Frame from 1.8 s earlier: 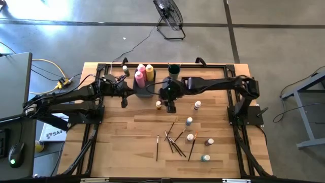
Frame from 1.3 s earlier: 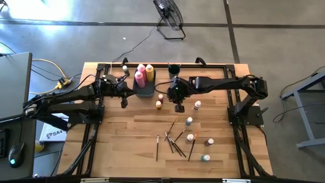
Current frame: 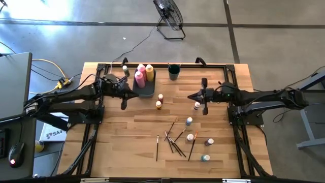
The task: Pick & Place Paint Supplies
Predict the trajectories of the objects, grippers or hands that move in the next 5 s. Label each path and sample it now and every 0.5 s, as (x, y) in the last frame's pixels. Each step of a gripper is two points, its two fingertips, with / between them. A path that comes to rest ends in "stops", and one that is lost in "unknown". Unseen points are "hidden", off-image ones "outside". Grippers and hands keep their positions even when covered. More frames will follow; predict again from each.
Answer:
robot's left gripper: (139, 95)/(139, 95) (148, 104)/(148, 104) (146, 112)/(146, 112) (146, 111)/(146, 111) (146, 107)/(146, 107) (147, 102)/(147, 104) (151, 98)/(154, 106) (156, 99)/(160, 108) (158, 99)/(161, 108) stops
robot's right gripper: (188, 97)/(188, 97) (188, 97)/(188, 97) (188, 98)/(188, 98) (198, 94)/(198, 94) (200, 90)/(200, 90) stops

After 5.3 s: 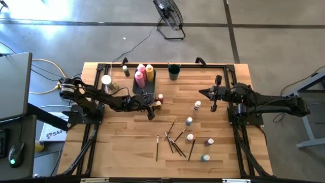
small yellow paint bottle: (159, 105) (159, 105) (159, 105) (155, 104) (148, 94) (146, 86) (148, 83) hidden hidden hidden hidden
robot's left gripper: (159, 101)/(161, 106) (159, 102)/(161, 105) (159, 102)/(160, 105) (156, 101)/(157, 104) (148, 90)/(150, 94) (143, 79)/(146, 82) (146, 79)/(149, 81) (149, 74)/(152, 76) (149, 76)/(153, 78) stops

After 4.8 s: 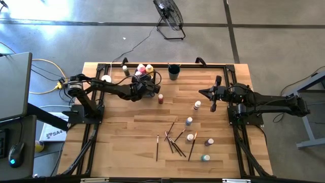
robot's left gripper: (150, 76)/(153, 78) (150, 78)/(153, 79) (150, 78)/(154, 79) (150, 78)/(154, 80) (148, 77)/(155, 81) (151, 77)/(158, 80) (150, 75)/(156, 79) (149, 73)/(156, 77) (143, 70)/(150, 74) (146, 81)/(152, 87) (159, 103)/(161, 111)

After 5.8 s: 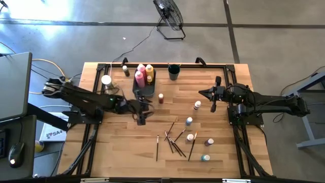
robot's left gripper: (153, 102)/(154, 111) (139, 91)/(141, 101) (127, 77)/(130, 86) (116, 66)/(121, 73) (112, 58)/(119, 64) (116, 60)/(122, 65) (115, 59)/(122, 64) (113, 56)/(120, 59) (113, 58)/(121, 61) (117, 63)/(124, 66) (120, 65)/(126, 67)

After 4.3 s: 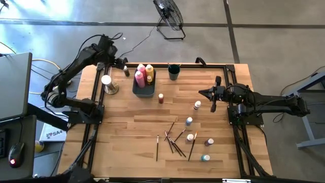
robot's left gripper: (115, 62)/(122, 65) (119, 64)/(125, 66) (120, 67)/(126, 69) (121, 67)/(128, 69) (122, 66)/(128, 68) (122, 68)/(128, 70) (124, 67)/(130, 69) (123, 68)/(129, 70) stops

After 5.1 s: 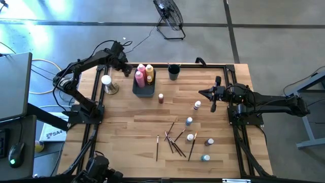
small dark gray paint bottle: (125, 72) (124, 69) (123, 66) (124, 67) (134, 79) (139, 84) hidden hidden hidden hidden hidden
robot's left gripper: (123, 69)/(127, 70) (120, 65)/(124, 66) (117, 59)/(120, 61) (121, 64)/(123, 66) (131, 75)/(135, 78) (136, 81)/(140, 84) (141, 85)/(145, 88) (143, 85)/(146, 88) (137, 86)/(141, 89) (134, 86)/(138, 89) (139, 86)/(143, 88)

